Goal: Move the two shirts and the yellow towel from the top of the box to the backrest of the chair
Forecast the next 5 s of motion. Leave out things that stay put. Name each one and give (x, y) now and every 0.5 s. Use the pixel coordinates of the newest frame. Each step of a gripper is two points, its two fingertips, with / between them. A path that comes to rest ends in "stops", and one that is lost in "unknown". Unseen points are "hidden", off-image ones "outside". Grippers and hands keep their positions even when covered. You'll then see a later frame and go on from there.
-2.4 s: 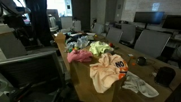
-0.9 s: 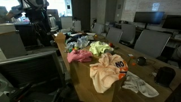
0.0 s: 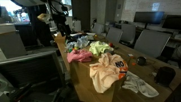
pink shirt: (79, 56) (79, 56) (79, 56) (79, 56) (79, 56) (79, 56) (79, 57) (77, 56) (71, 55) (60, 52) (51, 46)
gripper: (70, 39)/(64, 37) (73, 43)/(68, 41) (75, 50)/(71, 48) (76, 54)/(72, 51) (76, 55)/(72, 52) (75, 58)/(71, 55) (74, 58)/(72, 57) (72, 57)/(72, 56) (64, 50)/(64, 50) (52, 39)/(52, 39) (43, 28)/(43, 29)

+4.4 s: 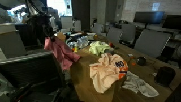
pink shirt: (62, 53) (53, 47) (46, 41) (38, 35) (31, 29) (26, 33) (19, 35) (15, 38) (13, 41) (12, 43) (11, 46)
gripper: (54, 41)/(54, 41) (45, 31)/(44, 31) (36, 21)/(36, 21) (30, 14)/(30, 15) (24, 11)/(24, 11) (20, 15)/(19, 16) (12, 19)/(11, 19) (6, 21)/(4, 21) (5, 25)/(3, 25) (2, 27)/(0, 27) outside

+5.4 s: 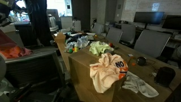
pink shirt: (10, 47) (9, 49) (9, 50) (9, 51) (9, 51) (9, 53) (10, 55) (9, 57) (9, 59) stops
gripper: outside outside outside outside outside outside outside outside outside outside (19, 49)/(8, 45)

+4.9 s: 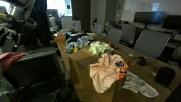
gripper: (14, 51)/(1, 47) (31, 44)/(22, 40) (49, 38)/(42, 36) (66, 34)/(61, 31) (81, 37)/(79, 34) (89, 45)/(90, 42) (88, 50)/(89, 46) (90, 58)/(91, 54) (94, 62)/(96, 57) (97, 60)/(98, 55) (99, 66)/(100, 61)

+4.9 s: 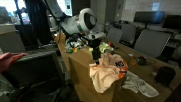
peach shirt with printed letters: (108, 71) (108, 71) (108, 72) (105, 71) (89, 65) (72, 59) (58, 55) (44, 56) (36, 55) (30, 50) (25, 46)
gripper: (98, 64)/(100, 59) (100, 70)/(101, 64) (101, 69)/(102, 66) (98, 67)/(98, 66) (80, 57)/(80, 57) (63, 47)/(63, 46) (53, 39)/(53, 39) (40, 39)/(40, 39) (33, 38)/(33, 38) (25, 32)/(24, 32) (17, 24)/(15, 25)

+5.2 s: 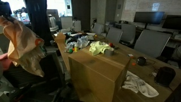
peach shirt with printed letters: (23, 45) (24, 47) (26, 48) (27, 50) (28, 53) (28, 55) (29, 57) (29, 57) (29, 57) (30, 60) (30, 60)
gripper: (14, 23)/(13, 24) (14, 26)/(12, 27) (19, 27)/(17, 28) (21, 29)/(20, 30) (25, 35)/(24, 36) (27, 42)/(25, 43) (27, 46)/(26, 46) (30, 45)/(24, 46) (33, 42)/(21, 45) (34, 40)/(22, 43) (44, 31)/(34, 33)

